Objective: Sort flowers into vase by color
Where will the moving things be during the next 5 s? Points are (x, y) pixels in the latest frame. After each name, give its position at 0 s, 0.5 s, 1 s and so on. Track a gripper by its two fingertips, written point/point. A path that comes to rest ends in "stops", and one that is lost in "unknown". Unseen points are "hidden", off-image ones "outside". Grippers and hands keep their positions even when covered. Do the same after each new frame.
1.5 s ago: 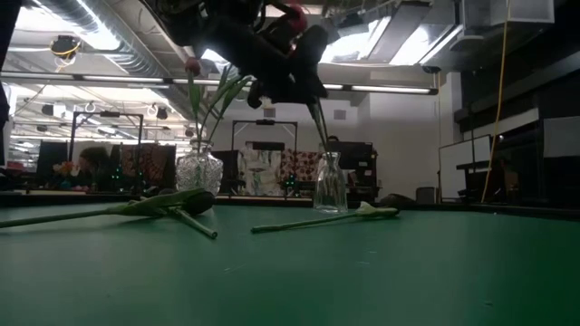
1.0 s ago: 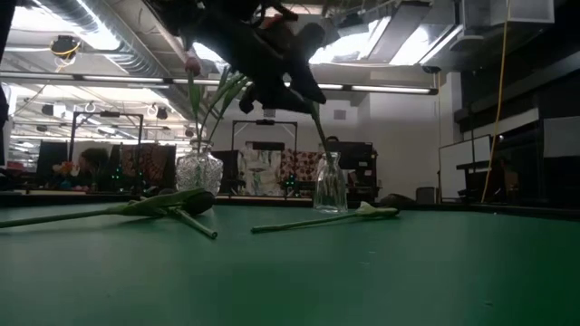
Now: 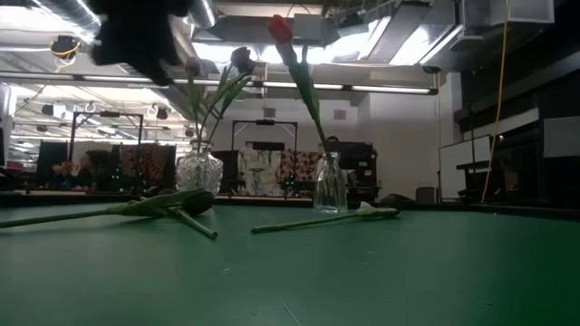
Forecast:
dark purple tulip: (134, 207) (134, 207) (134, 207) (134, 207) (134, 207) (134, 207) (149, 203) (215, 97) hidden hidden hidden
dark tulip with green stem: (179, 212) (179, 212) (179, 212) (179, 212) (179, 212) (179, 212) (179, 212) (190, 212) stops
robot's left gripper: (168, 84)/(177, 65) (127, 106)/(136, 89) (114, 116)/(122, 98) (75, 184)/(88, 176) (71, 203)/(88, 194) (58, 231)/(75, 224) (59, 225)/(60, 224) (175, 118)/(175, 117) outside outside outside
robot's right gripper: outside outside/(383, 7) (360, 25)/(361, 47) (359, 21)/(363, 47) (360, 21)/(363, 46) (360, 20)/(363, 46) (353, 3)/(355, 34) outside outside outside outside

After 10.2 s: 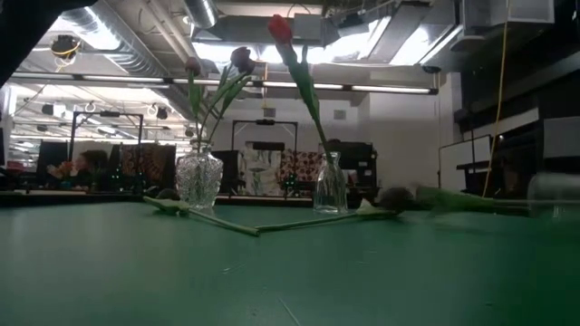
dark purple tulip: (467, 202) (471, 210) (472, 213) (470, 213) (469, 213) (470, 212) (471, 211) (471, 210) (444, 185) (438, 167) (444, 121)
dark tulip with green stem: (346, 215) (346, 215) (346, 215) (346, 215) (346, 215) (345, 215) (344, 215) (343, 215) (328, 212) (324, 211) (331, 211)
large clear glass vase: (558, 197) (567, 204) (568, 207) (564, 207) (559, 207) (556, 206) (553, 205) (551, 205) (530, 183) (524, 178) (512, 150)
robot's right gripper: outside outside outside outside (565, 170)/(577, 184) (560, 228)/outside (555, 230)/(573, 232) (511, 213)/(530, 217) (442, 168)/(463, 180) (423, 142)/(445, 157) (420, 93)/(440, 114)

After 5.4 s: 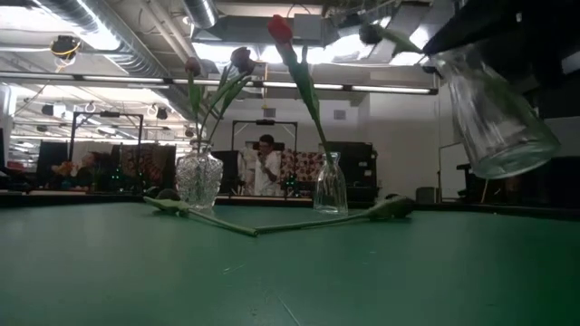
dark purple tulip: (446, 71) (441, 43) (450, 27) (486, 38) (521, 50) (533, 53) (531, 51) (535, 48) (540, 47) stops
large clear glass vase: (495, 113) (458, 91) (460, 60) (489, 84) (519, 108) (532, 122) (534, 129) (536, 133) stops
robot's right gripper: (422, 45)/(437, 67) (414, 24)/(430, 43) outside outside outside/(487, 16) (470, 25)/(475, 50) (496, 60)/(492, 88) (507, 67)/(495, 100) (525, 59)/(499, 112) outside/(500, 90) outside/(508, 18)

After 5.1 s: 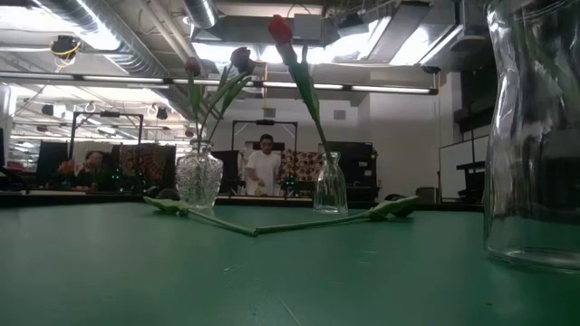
robot's right gripper: outside/(507, 9) outside outside outside outside outside outside/(489, 1) outside/(490, 4) outside outside outside

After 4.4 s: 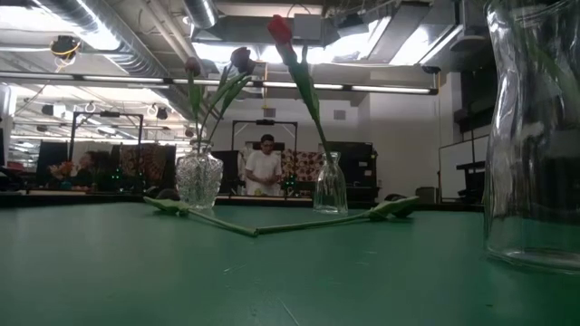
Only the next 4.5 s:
robot's left gripper: outside outside outside outside (198, 29)/(206, 10) (188, 90)/(207, 79) (167, 158)/(190, 153) (175, 187)/(198, 184) (164, 217)/(187, 213) (179, 215)/(201, 209)
robot's right gripper: outside outside outside outside stops

